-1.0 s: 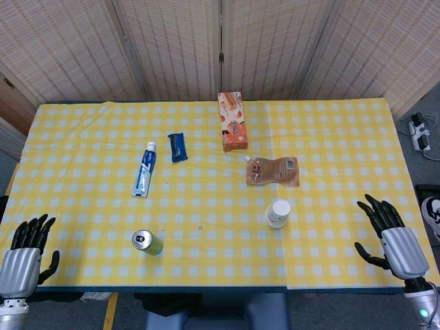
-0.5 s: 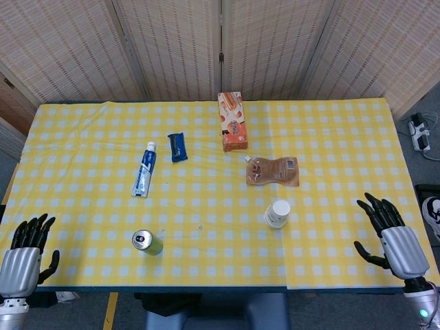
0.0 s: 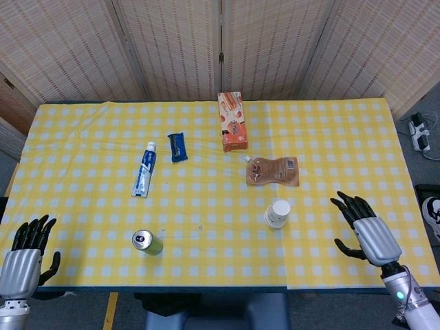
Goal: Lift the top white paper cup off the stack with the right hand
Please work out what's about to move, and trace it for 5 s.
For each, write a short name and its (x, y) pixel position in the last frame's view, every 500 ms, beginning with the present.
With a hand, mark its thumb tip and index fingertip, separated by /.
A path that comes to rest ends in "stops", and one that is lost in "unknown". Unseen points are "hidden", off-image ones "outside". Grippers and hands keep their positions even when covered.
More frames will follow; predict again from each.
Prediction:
white paper cup: (278, 213) (278, 213) (278, 213) (278, 213) (278, 213) (279, 213) (280, 211) (270, 209) (258, 214) (254, 217) (255, 217)
right hand: (335, 240)/(331, 199) (310, 230)/(301, 194) (291, 223)/(280, 194) (282, 220)/(272, 195) (282, 220)/(274, 199) (283, 219)/(276, 201) (284, 218)/(277, 199) (277, 216)/(268, 195) (263, 220)/(254, 201) (258, 221)/(249, 204) (258, 221)/(248, 200)

